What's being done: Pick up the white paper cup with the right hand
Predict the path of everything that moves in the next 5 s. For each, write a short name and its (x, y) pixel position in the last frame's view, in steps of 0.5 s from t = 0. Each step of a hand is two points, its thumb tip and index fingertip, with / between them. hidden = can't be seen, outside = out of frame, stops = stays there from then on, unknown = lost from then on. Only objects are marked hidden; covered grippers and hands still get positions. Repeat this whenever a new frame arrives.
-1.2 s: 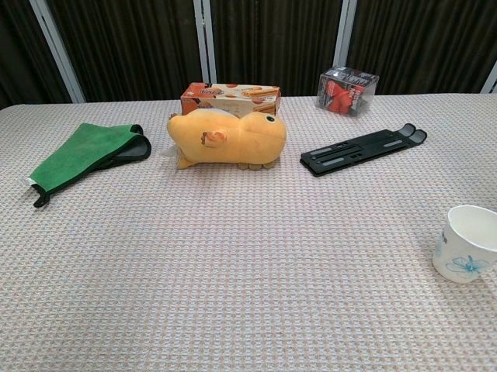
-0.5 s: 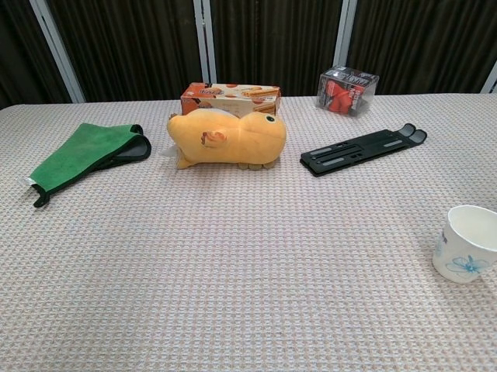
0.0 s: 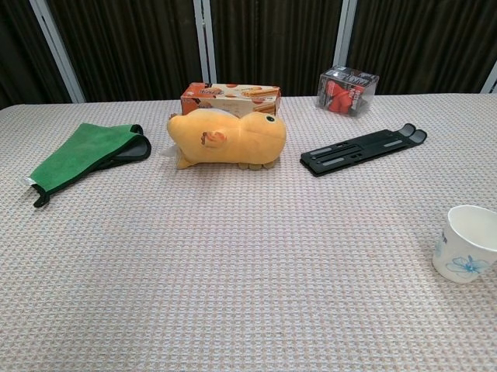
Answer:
white paper cup with flower print: (468, 243) (468, 243) (468, 243) (471, 246) (449, 211) (429, 203) (451, 210) (467, 208) (467, 208) (461, 201) (448, 195)
right robot hand: outside (495, 244)/(470, 168) (495, 261)/(456, 201) (492, 263)/(464, 218) (461, 225)/(443, 183) (439, 215)/(426, 178) (464, 225)/(448, 183) (468, 220)/(438, 152) (452, 231)/(430, 182) (440, 223)/(425, 183) (421, 208)/(416, 175)

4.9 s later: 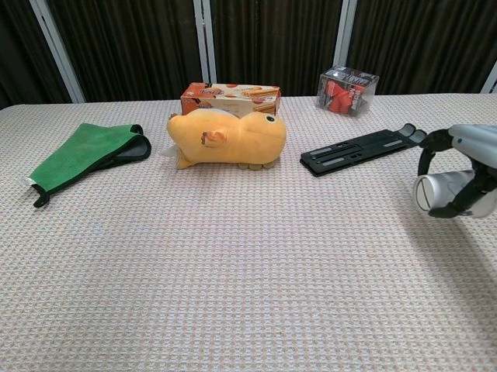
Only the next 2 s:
white paper cup with flower print: (456, 194) (420, 195) (402, 184) (407, 201) (421, 205)
right robot hand: (429, 213)/(422, 178) (392, 191)/(396, 162) (379, 176)/(384, 149) (386, 191)/(396, 166) (415, 195)/(420, 166)

